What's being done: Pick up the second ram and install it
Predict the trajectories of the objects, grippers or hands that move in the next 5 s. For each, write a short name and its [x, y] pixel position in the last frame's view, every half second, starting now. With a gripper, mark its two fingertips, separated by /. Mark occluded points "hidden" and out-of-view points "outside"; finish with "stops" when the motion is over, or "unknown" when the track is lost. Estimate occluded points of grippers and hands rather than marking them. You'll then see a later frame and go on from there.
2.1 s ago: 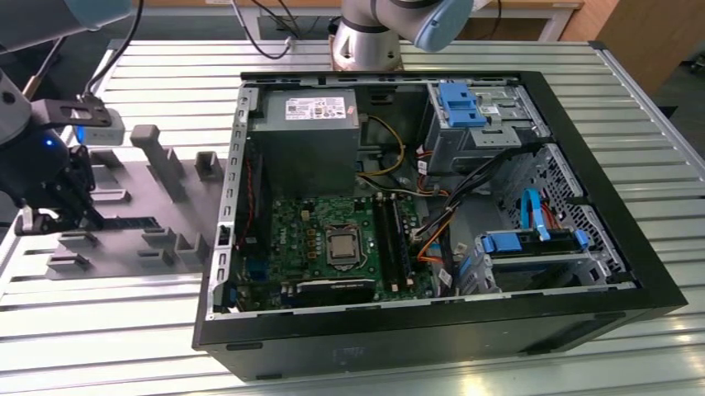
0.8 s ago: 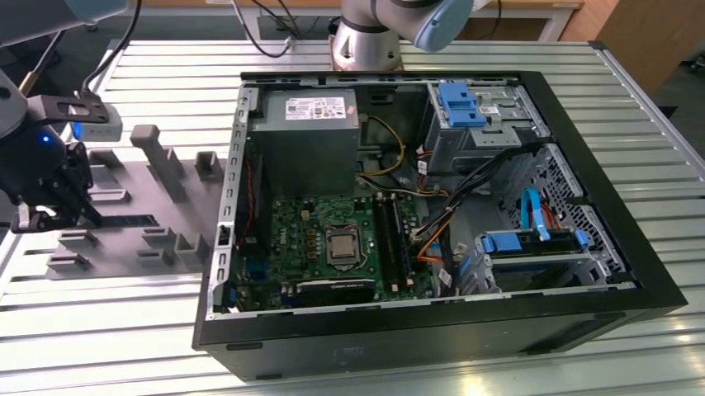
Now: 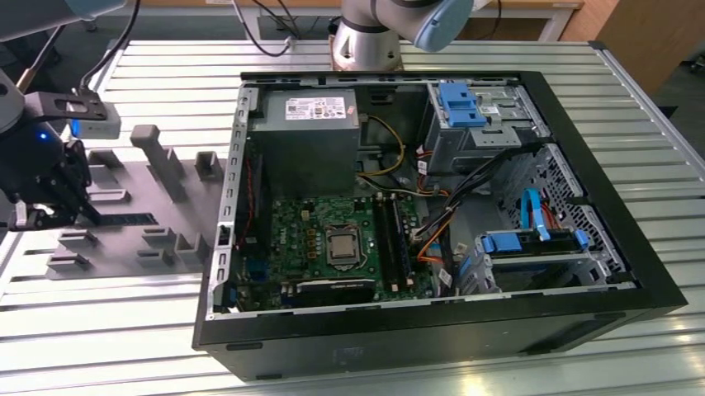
RAM stick: [101, 220] [100, 219] [99, 218] [98, 217] [97, 215] [96, 214] [95, 212] [94, 211] stops
gripper: [92, 234]/[91, 236] [90, 232]/[89, 235] [89, 231]/[88, 234] [88, 230]/[87, 233] [86, 229]/[85, 232] [85, 227]/[84, 230] [83, 226]/[82, 229] stops

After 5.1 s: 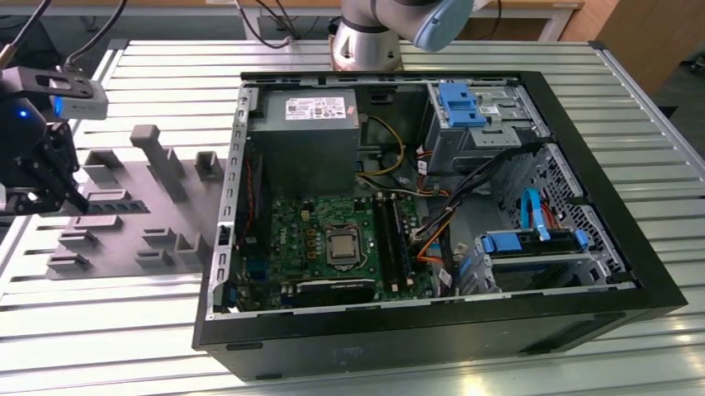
RAM stick: [90, 208] [88, 207] [86, 204] [84, 202] [81, 198] [79, 196] [77, 194] [74, 192] [72, 190] [69, 187] [66, 185]
gripper: [79, 222]/[78, 225] [78, 221]/[77, 224] [76, 219]/[75, 222] [73, 216]/[71, 219] [70, 214]/[68, 217] [67, 212]/[66, 215] [65, 210]/[64, 213] [63, 208]/[61, 211] [60, 205]/[59, 208] [58, 203]/[56, 206] [55, 201]/[54, 204]

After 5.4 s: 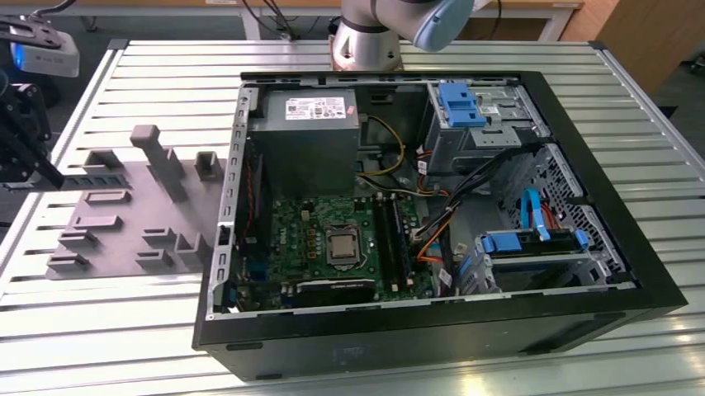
RAM stick: [64, 183] [60, 180] [57, 177] [54, 173] [50, 171] [49, 168] [51, 165] [48, 161] [43, 157] [36, 152] [30, 146]
gripper: [53, 199]/[52, 202] [50, 196]/[49, 200] [48, 194]/[46, 197] [44, 191]/[42, 194] [40, 188]/[39, 191] [38, 185]/[36, 188] [35, 182]/[33, 186] [32, 180]/[30, 183] [28, 177]/[27, 180] [21, 171]/[20, 174] [16, 166]/[14, 169]

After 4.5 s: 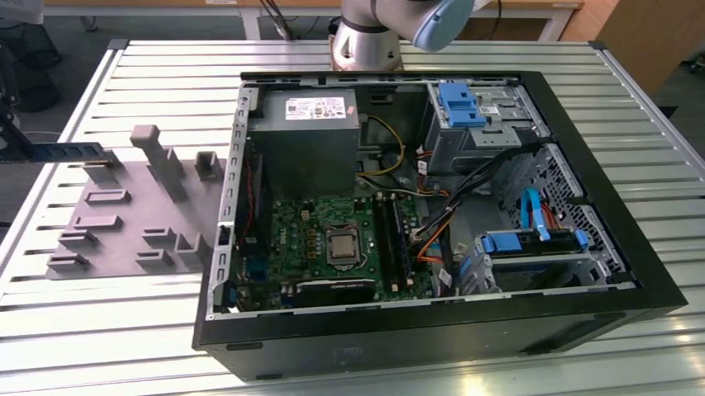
RAM stick: [36, 152] [30, 146] [23, 141] [19, 136] [16, 134] [15, 132] [16, 132] [18, 132] stops
gripper: [21, 171]/[20, 174] [16, 166]/[14, 169] [10, 160]/[8, 164] [4, 155]/[3, 159] [2, 153]/[0, 157] [2, 153]/[0, 156] [5, 153]/[3, 156] [7, 153]/[5, 156] stops

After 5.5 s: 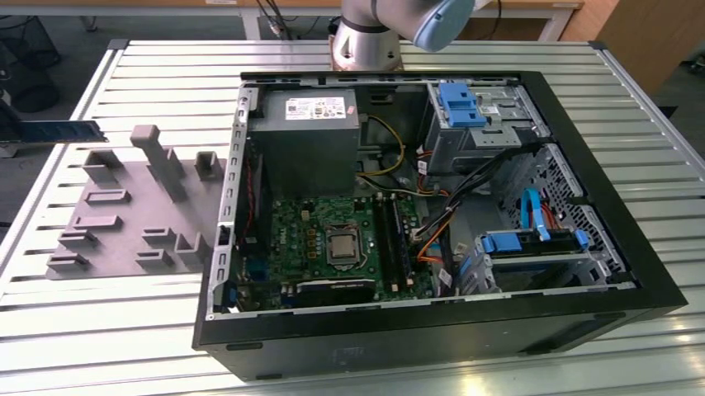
RAM stick: [25, 132] [28, 132] [31, 132] [35, 132] [39, 132] [43, 132] [46, 131] [52, 131] [57, 131] [62, 131] [67, 131]
gripper: [14, 153]/[12, 156] [17, 152]/[15, 156] [20, 152]/[18, 156] [24, 152]/[22, 155] [28, 152]/[27, 155] [33, 152]/[31, 155] [37, 151]/[36, 155] [42, 151]/[40, 154] [47, 151]/[45, 154] [52, 151]/[50, 154] [56, 151]/[55, 154]

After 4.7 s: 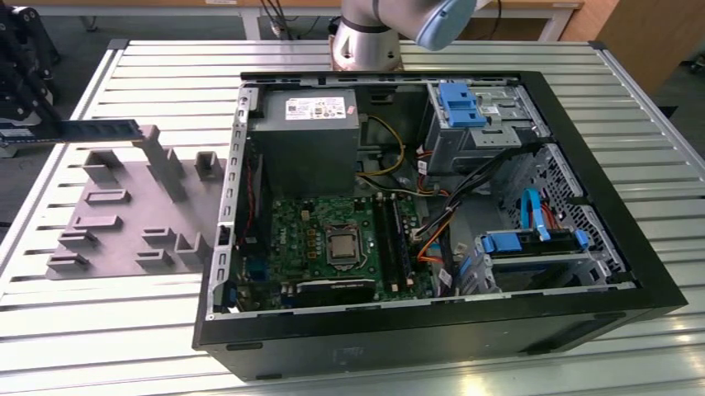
RAM stick: [64, 131] [68, 131] [73, 131] [79, 131] [85, 131] [91, 131] [97, 130] [102, 130] [108, 130] [115, 129] [121, 129]
gripper: [53, 151]/[52, 154] [58, 150]/[57, 154] [64, 150]/[62, 153] [69, 150]/[67, 153] [74, 150]/[73, 153] [80, 149]/[78, 153] [85, 149]/[84, 152] [91, 149]/[89, 152] [96, 149]/[95, 152] [102, 148]/[100, 152] [107, 148]/[106, 151]

